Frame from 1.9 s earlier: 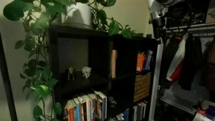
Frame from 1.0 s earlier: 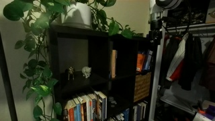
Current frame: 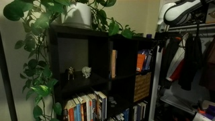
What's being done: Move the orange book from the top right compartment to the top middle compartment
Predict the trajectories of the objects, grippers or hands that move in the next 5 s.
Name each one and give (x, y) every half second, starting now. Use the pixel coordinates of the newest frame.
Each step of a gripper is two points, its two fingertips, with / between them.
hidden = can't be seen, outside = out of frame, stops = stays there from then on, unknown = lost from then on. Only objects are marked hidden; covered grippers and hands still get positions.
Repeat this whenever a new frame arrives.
gripper: (159, 52)/(152, 53) (159, 53)/(152, 54) (157, 57)/(150, 57) (156, 59)/(149, 59) (155, 59)/(148, 59) (150, 59)/(144, 57) (149, 58)/(143, 56) (149, 59)/(143, 57) (148, 56)/(142, 55) (147, 60)/(142, 58) (146, 60)/(140, 58)

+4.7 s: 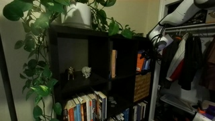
orange book: (140, 62) (140, 62) (140, 62) (139, 62) (138, 62) (138, 62) (139, 62) (141, 61) (144, 60) (145, 61) (147, 62)
gripper: (147, 60)/(141, 59) (146, 60)/(140, 58) (145, 60)/(140, 58) (143, 60)/(138, 59) (141, 60)/(139, 59) (139, 60)/(138, 59) (141, 59)/(140, 59) (144, 59)/(143, 59) (148, 57)/(147, 57) (150, 55)/(149, 55) (150, 57)/(149, 57)

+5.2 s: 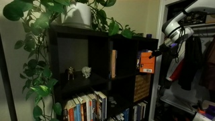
orange book: (147, 63) (148, 65) (146, 65) (142, 64) (137, 59) (134, 57) (132, 61) (130, 64) stops
gripper: (151, 58)/(150, 58) (152, 61)/(151, 61) (149, 60)/(148, 60) (145, 60)/(144, 59) (141, 54)/(140, 54) (139, 52)/(138, 52) (137, 57)/(136, 57) (134, 61)/(132, 60) (133, 60)/(132, 60) (133, 60)/(131, 60) (133, 60)/(129, 60)

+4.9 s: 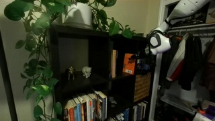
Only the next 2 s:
gripper: (133, 60)/(129, 60) (136, 60)/(131, 60) (141, 60)/(137, 61) (151, 63)/(146, 65) (157, 80)/(153, 82)

